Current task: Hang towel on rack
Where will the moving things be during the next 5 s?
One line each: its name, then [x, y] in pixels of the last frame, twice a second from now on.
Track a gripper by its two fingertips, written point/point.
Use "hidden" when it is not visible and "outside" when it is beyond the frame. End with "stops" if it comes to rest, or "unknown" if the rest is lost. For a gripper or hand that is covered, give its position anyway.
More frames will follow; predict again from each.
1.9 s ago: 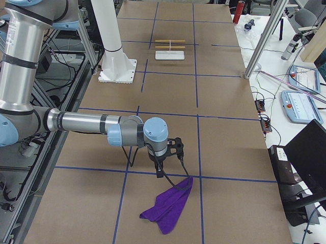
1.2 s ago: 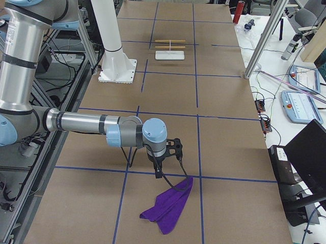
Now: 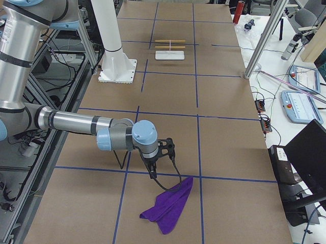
purple towel: [170, 206] [170, 206] [170, 206] [170, 206] [170, 206] [171, 205] [172, 203] [168, 172] [162, 128] [164, 103] [166, 79]
robot's left gripper: outside/[181, 0] outside/[182, 1] outside/[182, 1] outside/[182, 1] outside/[182, 0] outside/[182, 1] outside/[182, 1] outside/[182, 0] outside/[186, 1] [189, 6]/[188, 6] [188, 16]/[189, 16]
robot's right gripper: [151, 157]/[154, 174] [151, 169]/[153, 187] [150, 186]/[153, 204] [152, 203]/[155, 221] [149, 208]/[151, 225] [148, 214]/[149, 222] [155, 206]/[155, 206] [160, 155]/[160, 155] [162, 106]/[162, 106] [168, 61]/[168, 61] [166, 43]/[166, 44]

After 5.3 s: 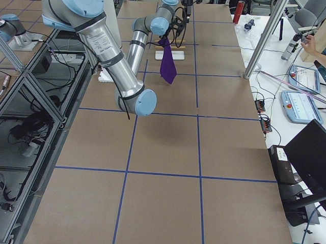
purple towel: [168, 63] [166, 62] [165, 62] [165, 62] [166, 62] [167, 62] [167, 61] [167, 61] [168, 60] [172, 57] [175, 54]
robot's left gripper: [184, 25]/[187, 24] [175, 34]/[180, 34] [169, 38]/[175, 39] [167, 40]/[174, 41] [165, 41]/[171, 42] [164, 43]/[169, 44] [165, 44]/[167, 45] [166, 44]/[166, 44] [167, 44]/[167, 44] [167, 42]/[167, 42] [171, 35]/[171, 35]
robot's right gripper: [165, 40]/[165, 40] [164, 39]/[164, 39] [164, 40]/[164, 41] [165, 41]/[165, 42] [164, 41]/[165, 42] [164, 41]/[164, 42] [164, 41]/[164, 41] [164, 41]/[164, 42] [163, 39]/[165, 45] [161, 40]/[164, 52] [164, 52]/[165, 64]

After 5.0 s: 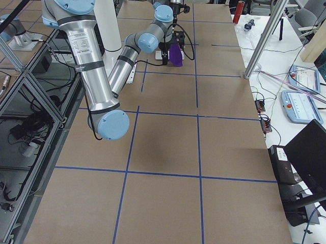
robot's left gripper: [171, 34]/[171, 34] [175, 29]/[175, 29] [175, 29]/[175, 29] [176, 29]/[176, 30] [177, 27]/[176, 29] [187, 17]/[184, 19] outside/[190, 3] outside outside outside outside
robot's right gripper: [164, 52]/[165, 65] [165, 54]/[165, 67] [166, 54]/[166, 67] [166, 54]/[166, 68] [166, 63]/[164, 76] [166, 93]/[165, 107] [161, 138]/[163, 155] [160, 155]/[163, 173] [161, 157]/[163, 176] [162, 157]/[163, 175] [163, 155]/[163, 174]

